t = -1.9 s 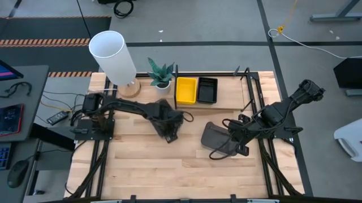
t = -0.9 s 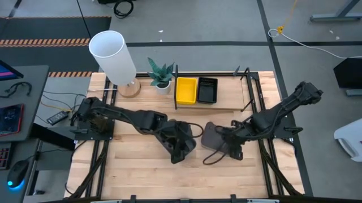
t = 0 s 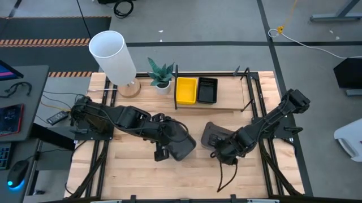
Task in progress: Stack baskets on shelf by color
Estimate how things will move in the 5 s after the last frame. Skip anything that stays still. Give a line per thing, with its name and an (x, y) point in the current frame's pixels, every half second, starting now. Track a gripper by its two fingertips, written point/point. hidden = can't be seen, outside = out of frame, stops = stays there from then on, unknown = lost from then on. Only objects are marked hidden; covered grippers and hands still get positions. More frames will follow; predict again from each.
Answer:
translucent gray basket: (221, 139) (221, 139) (221, 139) (221, 139) (221, 139) (220, 147) (220, 155) stops
robot's right gripper: (224, 149)/(217, 147) (222, 148)/(217, 148) (231, 147)/(226, 145) (228, 173)/(223, 170) (235, 161)/(233, 156) (235, 167)/(233, 162) (207, 170)/(206, 165) (209, 157)/(205, 153) (213, 159)/(207, 157) (214, 163)/(209, 163) (211, 166)/(207, 166)

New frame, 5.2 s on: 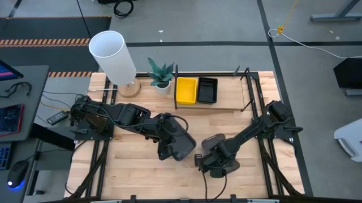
dark gray basket: (176, 140) (176, 140) (176, 140) (177, 141) (182, 142) (188, 143) (191, 144) (194, 142) (200, 136) (206, 131) (217, 117)
translucent gray basket: (220, 155) (222, 162) (204, 158) (180, 128) (183, 138) (188, 142) (191, 143) (194, 141) (200, 136) (206, 130) (217, 116)
robot's left gripper: (175, 141)/(175, 142) (172, 143)/(172, 144) (164, 129)/(164, 129) (158, 122)/(158, 123) (158, 122)/(158, 123) (157, 123)/(157, 124) (157, 124)/(157, 124) (158, 123)/(158, 124) stops
robot's right gripper: (211, 166)/(207, 165) (214, 164)/(214, 164) (199, 148)/(199, 148) (186, 116)/(186, 116) (187, 127)/(187, 127) (197, 134)/(199, 132) (194, 145)/(194, 139) (203, 167)/(199, 159) (202, 167)/(199, 160) (205, 159)/(205, 159) (223, 131)/(223, 130)

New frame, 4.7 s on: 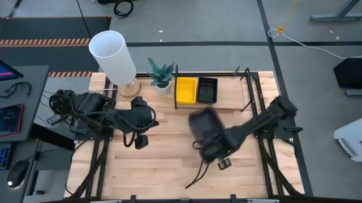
dark gray basket: (209, 129) (222, 109) (233, 93) (233, 91) (230, 90) stops
translucent gray basket: (209, 128) (222, 108) (233, 92) (233, 90) (230, 89) stops
robot's left gripper: (159, 124)/(159, 125) (161, 120)/(161, 121) (161, 120)/(162, 121) (161, 119)/(162, 120) (161, 114)/(161, 115) (164, 122)/(164, 123) (161, 118)/(161, 118) (145, 106)/(145, 106) (139, 105)/(139, 105) (140, 107)/(140, 107) (142, 112)/(142, 113)
robot's right gripper: (212, 152)/(212, 151) (225, 121)/(225, 121) (228, 113)/(228, 112) (226, 108)/(226, 106) (226, 107)/(226, 101) (230, 101)/(232, 95) (228, 100)/(230, 95) (223, 109)/(224, 105) (226, 112)/(226, 108) (227, 115)/(226, 112) (225, 116)/(225, 114)

